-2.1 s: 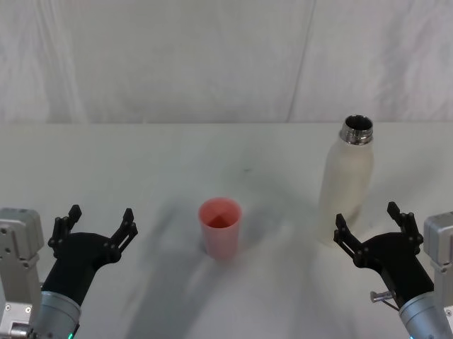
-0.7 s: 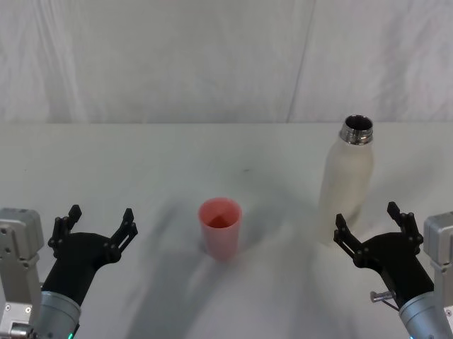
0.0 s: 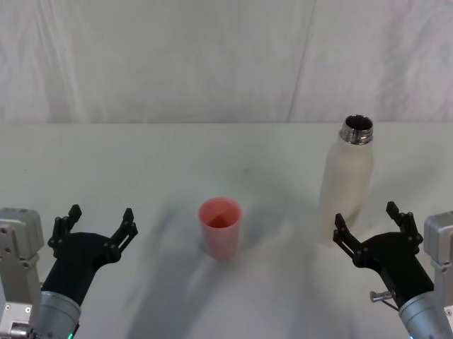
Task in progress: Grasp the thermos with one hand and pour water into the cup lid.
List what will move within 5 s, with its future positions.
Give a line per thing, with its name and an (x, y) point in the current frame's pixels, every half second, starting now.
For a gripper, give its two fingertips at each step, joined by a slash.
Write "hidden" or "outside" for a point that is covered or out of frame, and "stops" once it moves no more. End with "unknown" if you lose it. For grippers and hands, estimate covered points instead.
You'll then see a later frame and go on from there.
robot's right gripper: (339, 215)/(387, 206) (341, 218)/(389, 209) (340, 220)/(387, 211) (334, 217)/(380, 208) (335, 211)/(381, 202) (330, 206)/(376, 197) (328, 199)/(373, 190) (327, 193)/(372, 185) (324, 191)/(369, 182) (319, 188)/(363, 180) (314, 187)/(358, 178)

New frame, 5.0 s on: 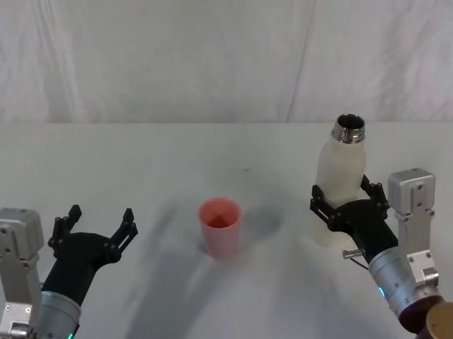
cream thermos bottle: (339, 181) (337, 180) (337, 180) (336, 180) (337, 171) (337, 159) (331, 149) (318, 143) (300, 145) (296, 151) (290, 162)
robot's right gripper: (314, 187)/(358, 178) (312, 186)/(356, 177) (311, 186)/(355, 177) (312, 186)/(354, 177) (312, 182)/(354, 173) (312, 168)/(355, 155) (310, 163)/(353, 145) (298, 162)/(337, 132) (284, 165)/(317, 130) (283, 170)/(313, 134) (277, 181)/(303, 144)

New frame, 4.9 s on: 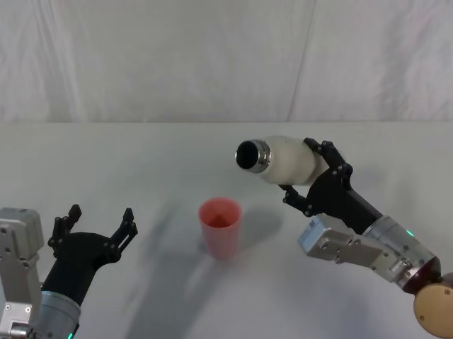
cream thermos bottle: (290, 160) (287, 171) (281, 184) (280, 188) (285, 181) (287, 181) (285, 185) (285, 183) (285, 181) (287, 178) (290, 173)
robot's right gripper: (278, 179)/(305, 142) (275, 189)/(300, 152) (269, 203)/(290, 165) (270, 206)/(289, 168) (275, 198)/(295, 159) (277, 199)/(295, 160) (276, 205)/(290, 166) (274, 205)/(289, 166) (276, 200)/(292, 161) (277, 198)/(293, 159) (282, 191)/(297, 154)

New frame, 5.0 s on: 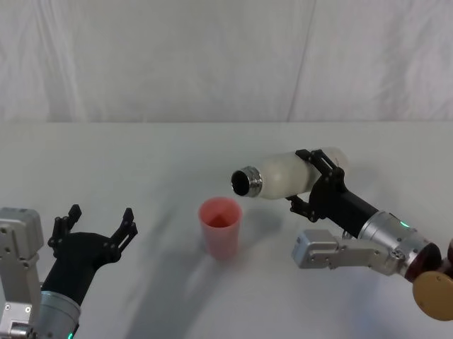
cream thermos bottle: (290, 174) (292, 169) (291, 167) (287, 168) (288, 166) (288, 165) stops
robot's right gripper: (282, 191)/(297, 154) (284, 187)/(297, 151) (283, 184)/(295, 148) (280, 185)/(290, 150) (282, 183)/(290, 149) stops

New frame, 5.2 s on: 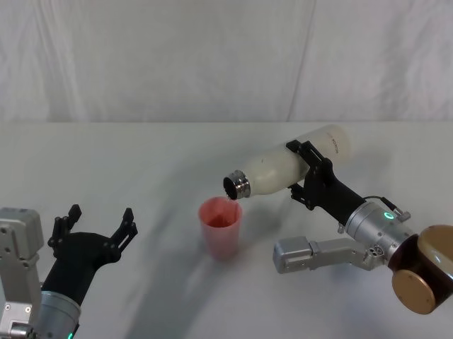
cream thermos bottle: (287, 162) (287, 162) (287, 161) (288, 161) (289, 160) (290, 158) (293, 151) (298, 151) (307, 155) (328, 157) (346, 160)
robot's right gripper: (282, 179)/(288, 146) (281, 178)/(287, 144) (282, 177)/(287, 143) (282, 177)/(288, 144) (283, 177)/(289, 143) (281, 176)/(294, 140) (280, 168)/(303, 131) (285, 171)/(312, 134) (293, 172)/(325, 136) (312, 172)/(350, 144) (323, 172)/(363, 153)

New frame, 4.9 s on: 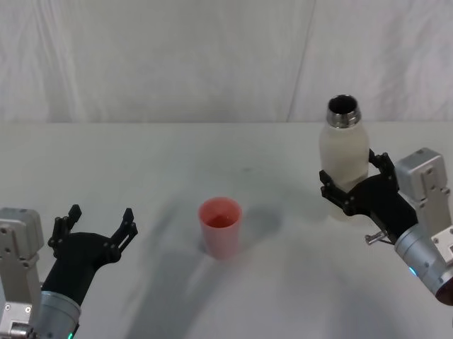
cream thermos bottle: (345, 159) (351, 164) (357, 166) (360, 167) (363, 172) (363, 175) stops
robot's right gripper: (321, 172)/(362, 151) (326, 175)/(366, 159) (333, 173)/(373, 161) (336, 174)/(376, 162) (339, 178)/(380, 167) (339, 181)/(379, 170) (338, 181)/(378, 170) (338, 182)/(378, 171) (338, 182)/(380, 171) stops

